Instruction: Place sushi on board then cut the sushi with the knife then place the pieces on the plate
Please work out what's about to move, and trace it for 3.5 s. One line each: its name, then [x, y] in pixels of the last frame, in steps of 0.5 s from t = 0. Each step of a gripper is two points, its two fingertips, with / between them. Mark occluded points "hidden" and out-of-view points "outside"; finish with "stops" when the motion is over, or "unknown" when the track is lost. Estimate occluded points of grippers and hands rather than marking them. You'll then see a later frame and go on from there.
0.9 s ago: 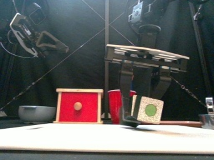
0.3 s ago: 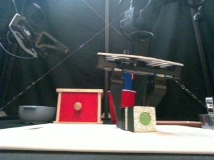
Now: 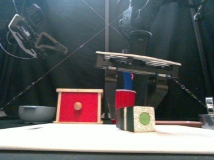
robot's left gripper: [67, 48]/[67, 48] [67, 49]/[67, 49] [66, 44]/[66, 44] [66, 44]/[66, 44] [68, 45]/[68, 45] [69, 46]/[69, 45] stops
robot's right gripper: [115, 109]/[145, 113] [117, 97]/[146, 103] [121, 63]/[142, 72] [133, 43]/[143, 52] [136, 49]/[141, 56] [128, 61]/[130, 67] [123, 72]/[125, 78] [125, 79]/[127, 85]

